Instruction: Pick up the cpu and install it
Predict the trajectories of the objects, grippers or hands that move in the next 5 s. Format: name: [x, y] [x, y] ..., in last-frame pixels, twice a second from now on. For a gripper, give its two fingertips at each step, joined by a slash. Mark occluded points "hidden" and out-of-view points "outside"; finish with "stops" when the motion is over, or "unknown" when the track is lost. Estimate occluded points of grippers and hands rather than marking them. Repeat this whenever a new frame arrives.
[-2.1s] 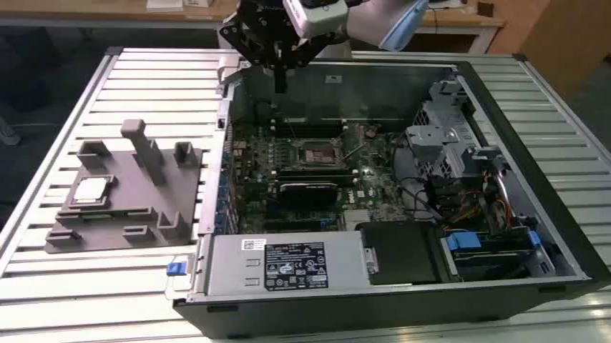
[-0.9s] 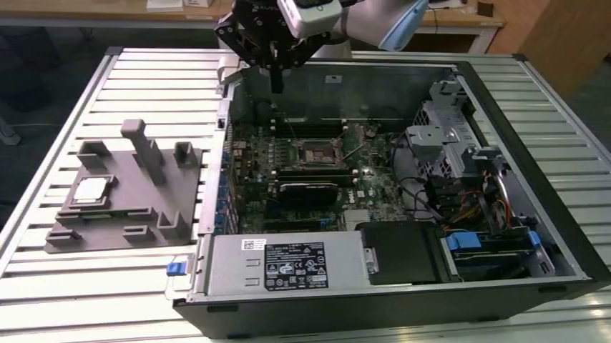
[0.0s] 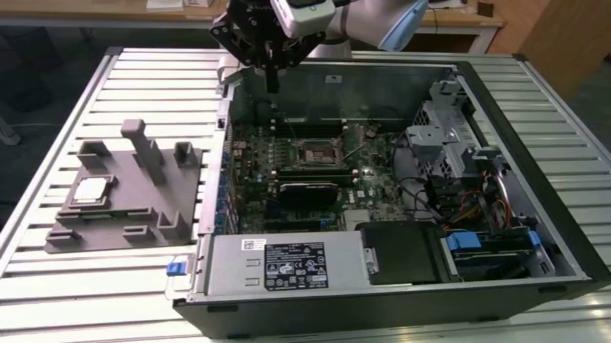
gripper: [274, 97]/[274, 97] [273, 97]/[272, 97] [271, 97]/[271, 97] [270, 97]/[269, 97] [268, 97]/[268, 97] [266, 97]/[266, 97] [265, 98]/[265, 98] [263, 98]/[263, 98] [261, 98]/[261, 98] stops

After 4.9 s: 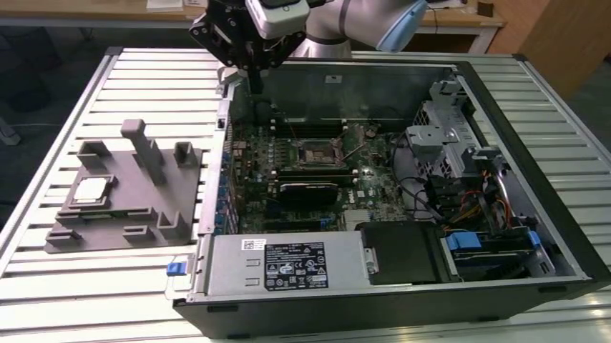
gripper: [258, 98]/[258, 98] [257, 98]/[256, 98] [255, 98]/[255, 98] [253, 98]/[253, 98] [252, 99]/[251, 99] [250, 99]/[250, 99] [248, 99]/[248, 99] [246, 99]/[246, 99] [244, 99]/[243, 99] [241, 100]/[241, 100] [239, 100]/[238, 100]

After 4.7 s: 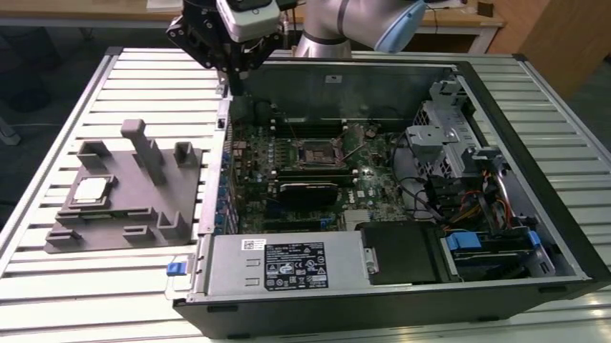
gripper: [240, 100]/[240, 100] [238, 100]/[237, 100] [235, 100]/[234, 100] [232, 100]/[231, 100] [229, 101]/[228, 101] [225, 101]/[224, 101] [220, 101]/[219, 101] [214, 101]/[213, 101] [207, 101]/[207, 101] [200, 102]/[200, 102] [192, 102]/[192, 102]

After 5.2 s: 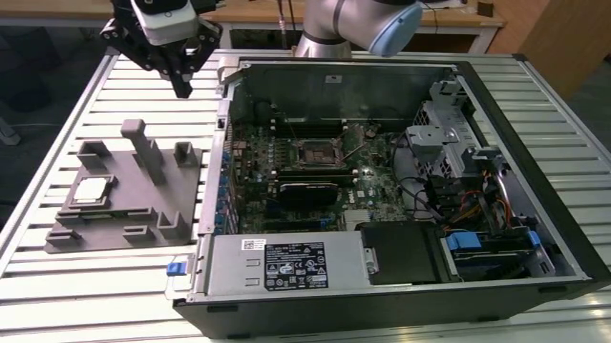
gripper: [189, 102]/[189, 102] [179, 102]/[178, 102] [162, 103]/[161, 103] [144, 103]/[144, 103] [129, 104]/[129, 104] [116, 104]/[116, 104] [99, 104]/[98, 104] [81, 105]/[80, 105] [63, 105]/[62, 105] [45, 106]/[44, 106] [30, 106]/[30, 106]

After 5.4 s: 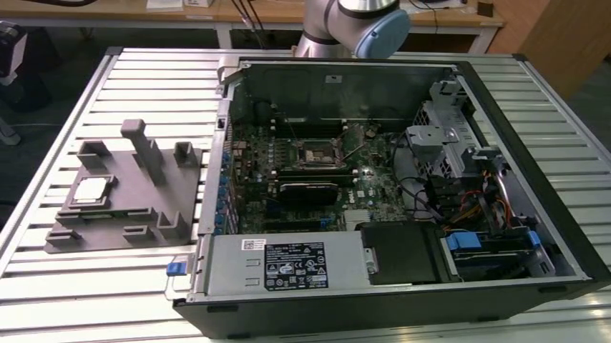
gripper: [25, 107]/[25, 107] [25, 107]/[25, 107] [25, 107]/[25, 107] [26, 109]/[25, 109] [28, 114]/[28, 114] [30, 117]/[29, 117] [32, 119]/[31, 119] [32, 121]/[32, 121] [34, 122]/[33, 122] [36, 125]/[36, 125] [39, 127]/[37, 127]

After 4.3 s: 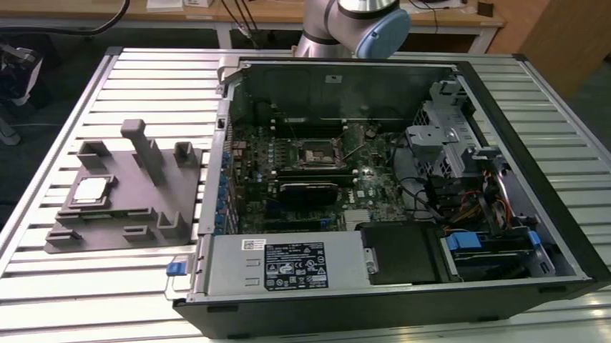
gripper: [35, 124]/[35, 124] [37, 127]/[37, 127] [44, 129]/[34, 129] [55, 131]/[27, 131] [62, 132]/[21, 132] [69, 136]/[21, 136] [72, 140]/[25, 141] [75, 145]/[28, 146] [78, 149]/[31, 151] [81, 153]/[35, 155] [85, 156]/[39, 158]

